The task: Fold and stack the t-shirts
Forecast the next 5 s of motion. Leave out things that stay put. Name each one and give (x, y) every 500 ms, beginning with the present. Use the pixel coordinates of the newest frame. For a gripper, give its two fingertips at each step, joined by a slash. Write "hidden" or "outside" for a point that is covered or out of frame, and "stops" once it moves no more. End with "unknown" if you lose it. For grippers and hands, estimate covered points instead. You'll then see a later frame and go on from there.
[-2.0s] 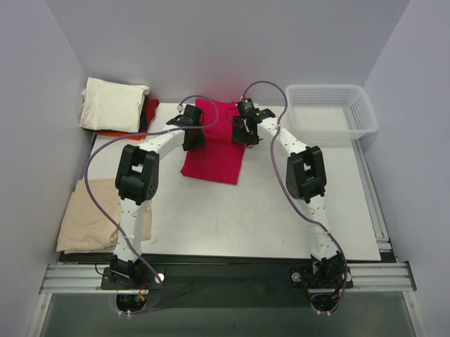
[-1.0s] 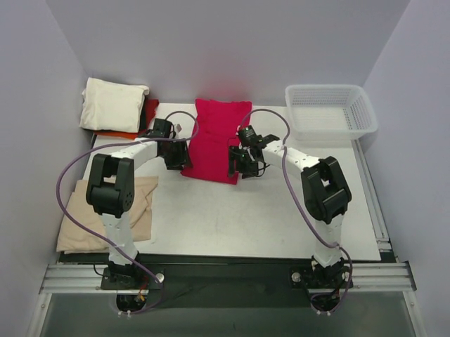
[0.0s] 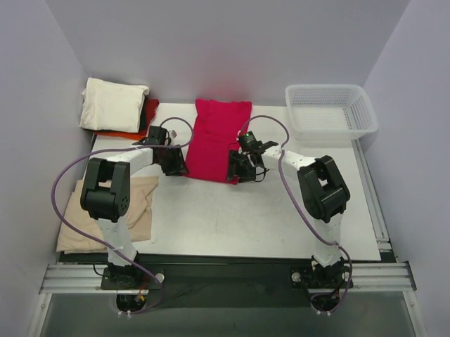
red t-shirt: (217, 141) (217, 141) (215, 148) (214, 161) (215, 172) (215, 171) (214, 170) (214, 166) (214, 163) stops
robot's left gripper: (181, 174)/(189, 171) (185, 173)/(185, 173) (183, 180)/(183, 180) (184, 193)/(184, 193) (182, 203)/(182, 203) (181, 194)/(181, 194) (182, 173)/(182, 173) (181, 157)/(181, 157) (185, 143)/(185, 143) (175, 138)/(189, 133) (177, 137)/(191, 132)
robot's right gripper: (228, 181)/(238, 183) (230, 181)/(234, 182) (235, 187)/(235, 187) (242, 199)/(243, 199) (246, 206)/(246, 206) (244, 198)/(245, 198) (243, 171)/(243, 171) (240, 158)/(240, 158) (239, 149)/(239, 149) (242, 134)/(250, 136) (238, 142)/(246, 144)

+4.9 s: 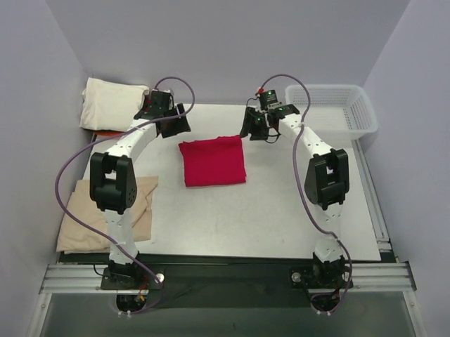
red t-shirt: (214, 162) (214, 162) (214, 157) (212, 154) (212, 154) (212, 154) (215, 153) (212, 151) (196, 143) (179, 133) (161, 118)
robot's left gripper: (176, 133)/(190, 128) (180, 150)/(195, 147) (182, 148)/(197, 145) (179, 138)/(194, 134) (172, 143)/(189, 139) (181, 165)/(197, 158) (190, 158)/(200, 151) (194, 153)/(195, 153) (177, 136)/(177, 136) (160, 120)/(161, 120) (147, 105)/(147, 105)
robot's right gripper: (241, 137)/(249, 139) (226, 144)/(233, 145) (228, 138)/(234, 142) (236, 122)/(242, 126) (241, 132)/(248, 135) (239, 148)/(247, 150) (239, 150)/(247, 152) (239, 150)/(246, 152) (239, 151)/(246, 152) (240, 153)/(248, 155) (242, 158)/(250, 160)

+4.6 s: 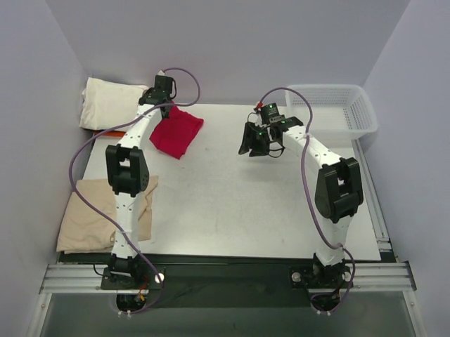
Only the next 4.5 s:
red t-shirt: (175, 131) (156, 114) (138, 99) (124, 94) (116, 95) (116, 97) stops
robot's left gripper: (155, 114)/(155, 114) (140, 100)/(141, 100) (113, 90)/(113, 90) (95, 82)/(95, 82) (88, 87)/(88, 86) (79, 96)/(95, 84) (90, 97)/(108, 86) (138, 99)/(161, 96) (151, 138)/(176, 138) (151, 144)/(176, 146)
robot's right gripper: (241, 154)/(249, 156) (241, 160)/(249, 161) (230, 164)/(238, 166) (227, 163)/(235, 165) (225, 166)/(233, 168) (224, 163)/(232, 164) (232, 159)/(240, 159) (244, 152)/(254, 152) (262, 149)/(274, 149) (266, 160)/(278, 161)

